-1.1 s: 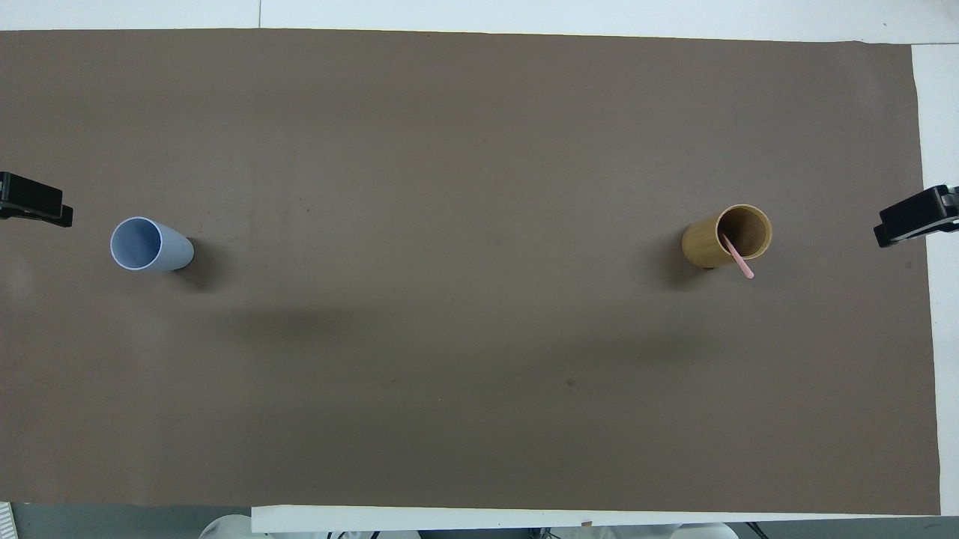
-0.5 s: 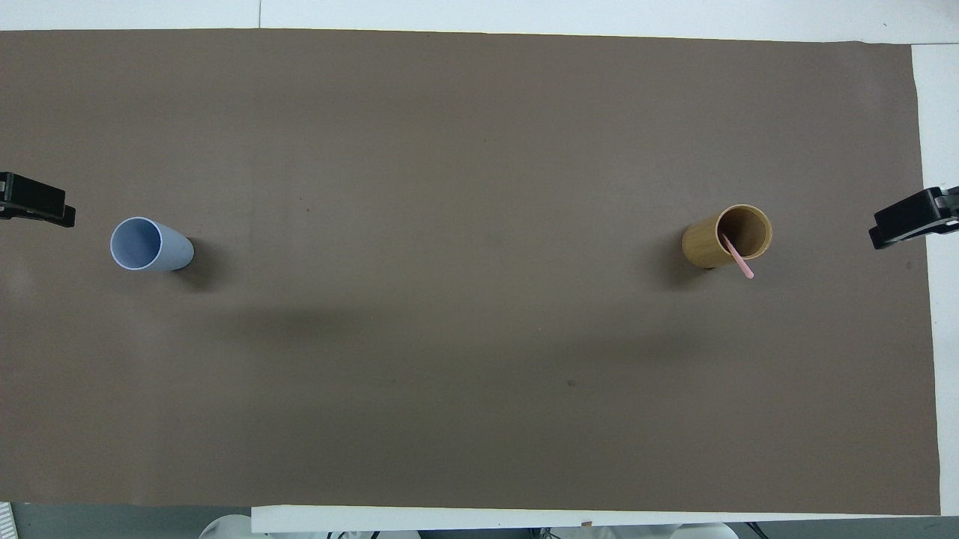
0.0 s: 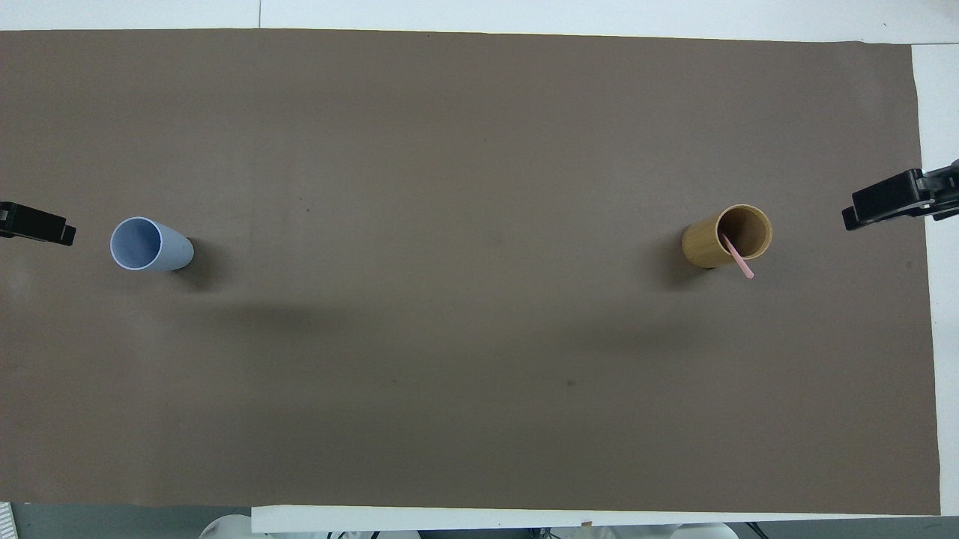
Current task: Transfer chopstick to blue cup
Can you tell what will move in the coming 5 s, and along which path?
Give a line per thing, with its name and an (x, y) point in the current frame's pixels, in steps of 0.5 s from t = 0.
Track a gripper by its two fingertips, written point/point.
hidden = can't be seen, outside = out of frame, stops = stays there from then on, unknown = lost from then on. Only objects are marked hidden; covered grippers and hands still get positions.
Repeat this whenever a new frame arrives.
blue cup: (150, 246) (150, 246) (150, 246) (150, 246) (169, 238) (243, 237) (344, 251) (372, 262) (370, 264) hidden hidden
tan wooden cup: (727, 237) (727, 237) (727, 237) (727, 237) (713, 235) stops
pink chopstick: (734, 252) (734, 252) (734, 252) (734, 252) (732, 252) (745, 252) (788, 250) (784, 245) (686, 235) (507, 246) (362, 265)
robot's left gripper: (63, 234)/outside (81, 229)/(12, 228) (137, 228)/(78, 239) (141, 236)/(90, 247) (132, 244)/(117, 247) (209, 231)/(207, 231) (336, 261)/(333, 261) (363, 257)/(337, 264) (347, 258)/(282, 276) (102, 236)/(26, 256) (32, 235)/outside
robot's right gripper: (932, 210)/(850, 219) (800, 207)/(734, 201) (769, 250)/(710, 240) (761, 269)/(716, 261) (754, 276)/(735, 272) (755, 275)/(750, 274) (826, 276)/(819, 276) (824, 279)/(816, 279) (728, 275)/(721, 276) (493, 284)/(486, 283) (345, 301)/(339, 297)

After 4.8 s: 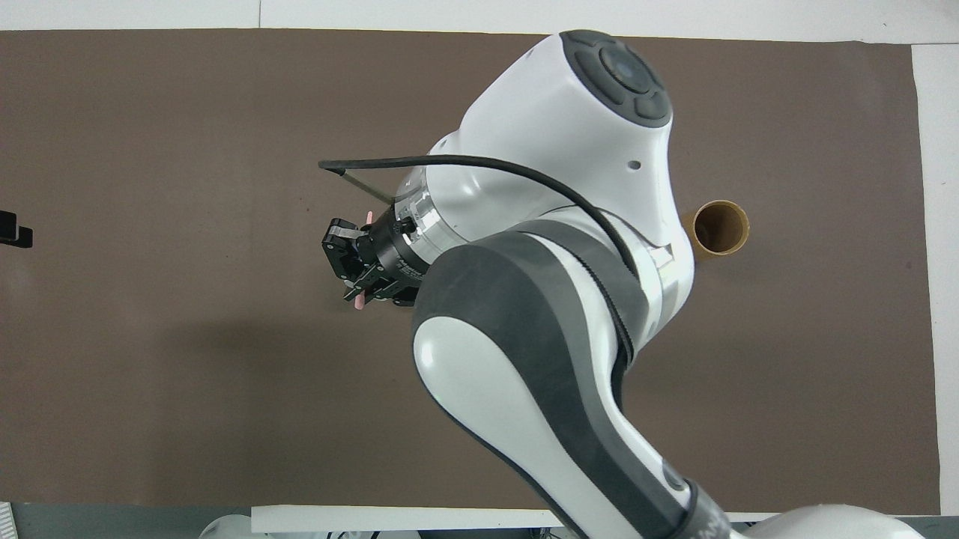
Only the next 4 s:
pink chopstick: (364, 260) (357, 276) (361, 292) stops
robot's left gripper: (22, 237)/outside (57, 230)/outside (86, 231)/(8, 236) (72, 232)/outside (48, 211)/outside (48, 225)/outside (35, 235)/outside stops
robot's right gripper: (363, 295)/(356, 292) (339, 308)/(334, 303) (349, 318)/(344, 313) (357, 324)/(335, 299) (464, 257)/(405, 211) (779, 178)/(711, 161) outside/(867, 203) outside/(890, 220) outside/(872, 230)

